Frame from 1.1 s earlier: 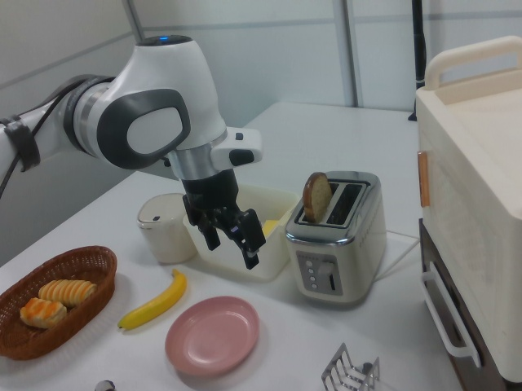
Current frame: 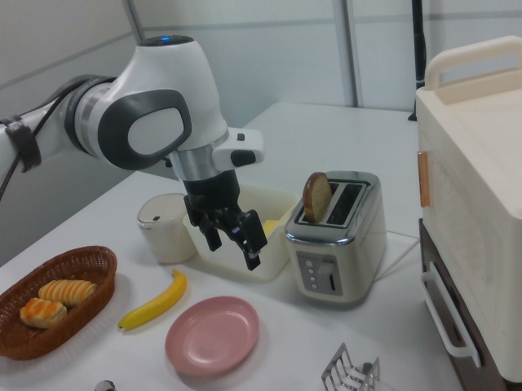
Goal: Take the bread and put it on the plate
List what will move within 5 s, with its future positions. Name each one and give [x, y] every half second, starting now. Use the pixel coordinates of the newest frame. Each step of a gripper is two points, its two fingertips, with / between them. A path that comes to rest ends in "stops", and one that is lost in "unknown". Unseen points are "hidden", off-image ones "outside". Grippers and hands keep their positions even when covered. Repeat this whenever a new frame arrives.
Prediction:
slice of bread: [318, 209] [318, 209] [318, 209] [318, 208] [318, 206] [317, 204] [316, 196] [313, 169] [308, 145] [278, 196] [244, 234]
gripper: [255, 266]/[219, 249] [255, 265]/[219, 248] [280, 224]/[245, 209] [311, 202]/[277, 191] [316, 194]/[285, 186] [325, 193]/[305, 187] [312, 177]/[308, 176] [320, 154]/[316, 153] [302, 122]/[299, 121] [276, 177]/[273, 175] [240, 224]/[237, 222]

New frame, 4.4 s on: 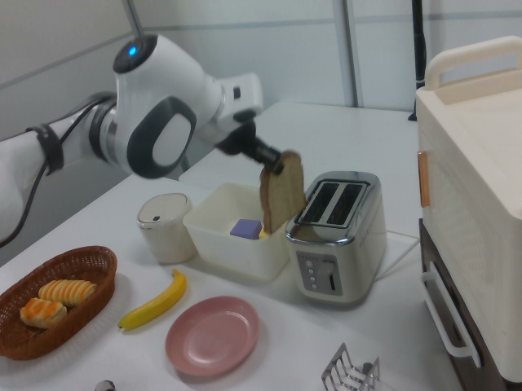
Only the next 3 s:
slice of bread: [282, 192] [248, 229] [213, 267] [189, 288] [171, 299] [187, 313] [205, 327]
pink plate: [212, 336] [212, 336] [212, 336] [208, 332] [202, 326] stops
gripper: [280, 170]/[277, 168] [243, 220]/[240, 218] [221, 243]/[218, 241] [192, 267]/[189, 264] [185, 281]/[182, 278] [206, 281]/[180, 257] [212, 265]/[184, 239]

